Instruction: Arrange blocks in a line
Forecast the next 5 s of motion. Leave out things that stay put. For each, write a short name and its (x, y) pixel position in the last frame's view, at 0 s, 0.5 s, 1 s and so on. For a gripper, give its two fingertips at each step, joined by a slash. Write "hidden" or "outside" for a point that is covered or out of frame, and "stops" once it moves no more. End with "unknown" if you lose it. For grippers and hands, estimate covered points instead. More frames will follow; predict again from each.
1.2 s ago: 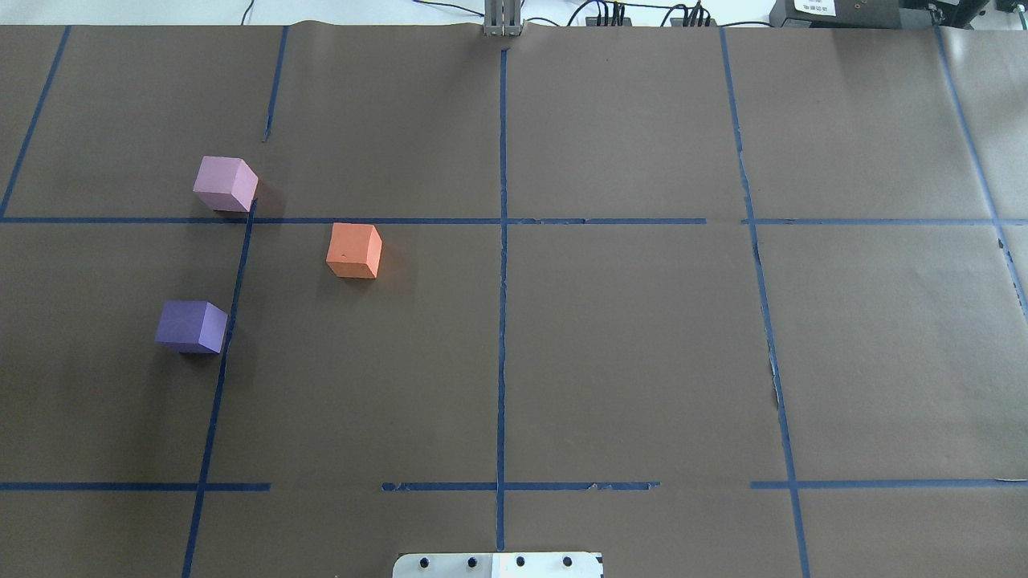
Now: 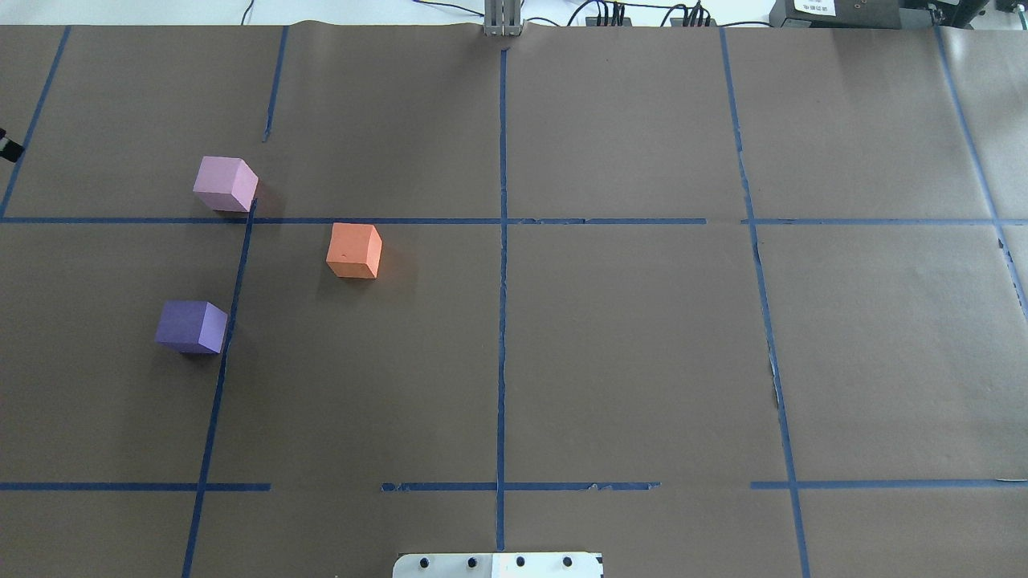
orange block: (353, 250) (353, 250) (353, 250) (353, 250) (353, 250) (350, 248) (320, 242) (231, 244) (201, 246) (208, 245) (211, 247)
robot's left gripper: outside/(17, 156) (170, 153)/(230, 162) (291, 202)/(352, 205) (320, 226)/(378, 230) (326, 255)/(382, 259) (335, 261)/(379, 265) (307, 251)/(339, 253) (194, 257)/(226, 261) (185, 257)/(220, 262) (178, 249)/(231, 255) (144, 212)/(204, 215)

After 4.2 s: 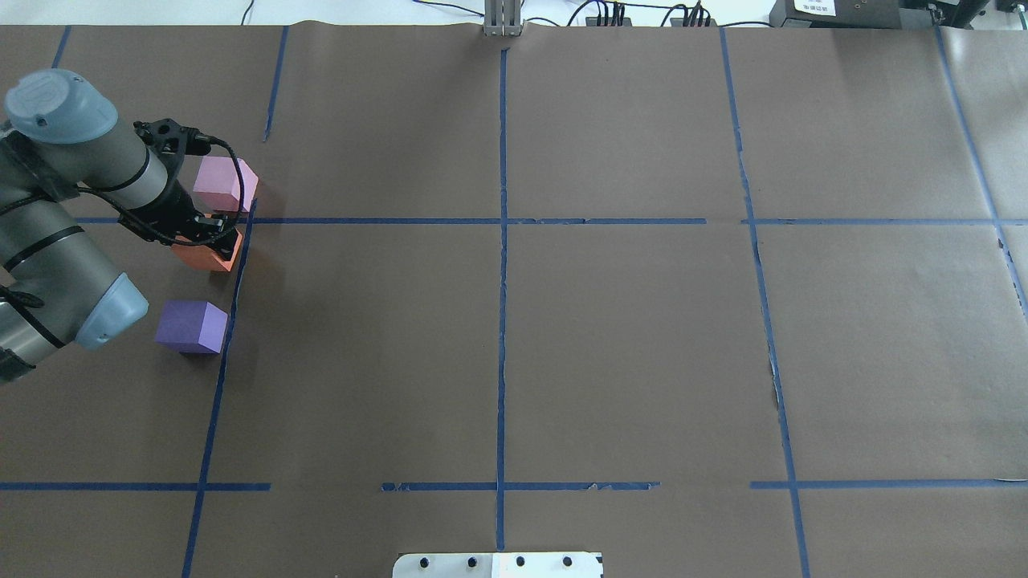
robot's left gripper: (189, 253)/(227, 258) (167, 239)/(225, 245) (96, 192)/(158, 196) outside outside outside outside stops

